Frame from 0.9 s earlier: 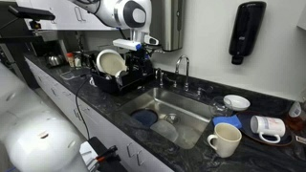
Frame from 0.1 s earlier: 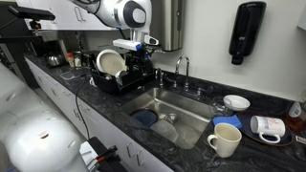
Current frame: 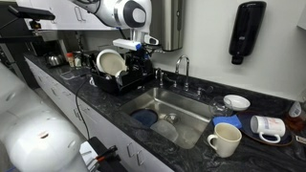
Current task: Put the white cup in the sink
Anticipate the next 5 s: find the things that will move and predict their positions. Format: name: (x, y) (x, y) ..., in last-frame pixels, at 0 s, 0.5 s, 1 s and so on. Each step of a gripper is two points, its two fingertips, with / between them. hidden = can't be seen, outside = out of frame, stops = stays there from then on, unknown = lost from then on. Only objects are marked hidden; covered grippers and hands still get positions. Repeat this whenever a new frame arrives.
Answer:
gripper: (143, 79)/(131, 75) (143, 79)/(131, 75) (143, 79)/(131, 75) (147, 80)/(136, 75) (163, 90)/(156, 82) (178, 102)/(170, 94) (181, 107)/(173, 98) (186, 110)/(180, 98) (193, 122)/(185, 110) (208, 139)/(197, 124) (215, 147)/(202, 130)

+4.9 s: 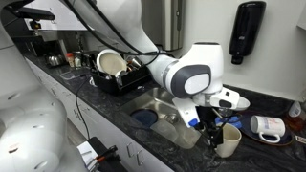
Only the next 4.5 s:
off-white cup: (226, 140) (226, 140) (225, 139) (219, 132) (213, 126) (206, 118) (200, 114) (197, 122) (194, 129) (195, 129)
gripper: (214, 146)/(202, 130) (215, 149)/(203, 132) (212, 147)/(207, 139) (211, 145)/(209, 141) (206, 135)/(203, 133) (197, 122)/(194, 120) (191, 117)/(189, 116) (190, 126)/(188, 125) (189, 131)/(186, 129) (192, 132)/(185, 127)

